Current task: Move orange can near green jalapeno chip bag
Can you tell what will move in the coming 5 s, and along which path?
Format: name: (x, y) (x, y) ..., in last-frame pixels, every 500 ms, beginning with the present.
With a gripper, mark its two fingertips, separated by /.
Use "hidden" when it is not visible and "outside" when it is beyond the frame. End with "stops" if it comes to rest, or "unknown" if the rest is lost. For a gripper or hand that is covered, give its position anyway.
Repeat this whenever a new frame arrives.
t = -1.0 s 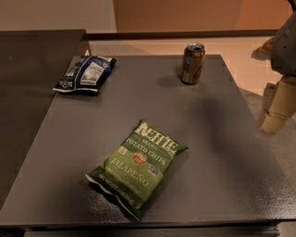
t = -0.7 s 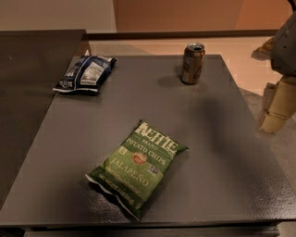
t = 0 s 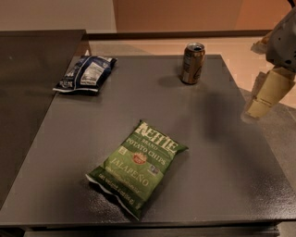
orange can: (193, 63) (193, 63) (193, 63) (193, 63) (193, 63) (193, 63) (193, 62) (193, 61) (194, 59) (191, 67) (189, 75)
robot gripper: (247, 119)/(253, 49) (232, 105)/(239, 54) (217, 90)/(225, 59) (203, 79)/(212, 61) (193, 74)/(202, 56) (189, 72)/(198, 54) (188, 67)/(196, 52) (188, 62)/(195, 50) (188, 57)/(194, 48) (186, 67)/(191, 53) (184, 76)/(188, 59)

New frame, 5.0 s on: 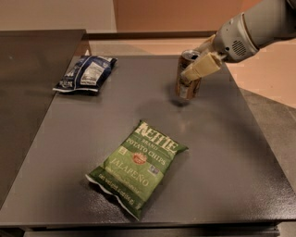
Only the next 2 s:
orange can: (189, 75) (178, 90) (170, 103) (168, 107) (168, 106)
robot gripper: (184, 76)/(188, 59) (173, 92)/(176, 72) (165, 106)/(168, 84) (163, 111)/(166, 89) (162, 111)/(166, 87)

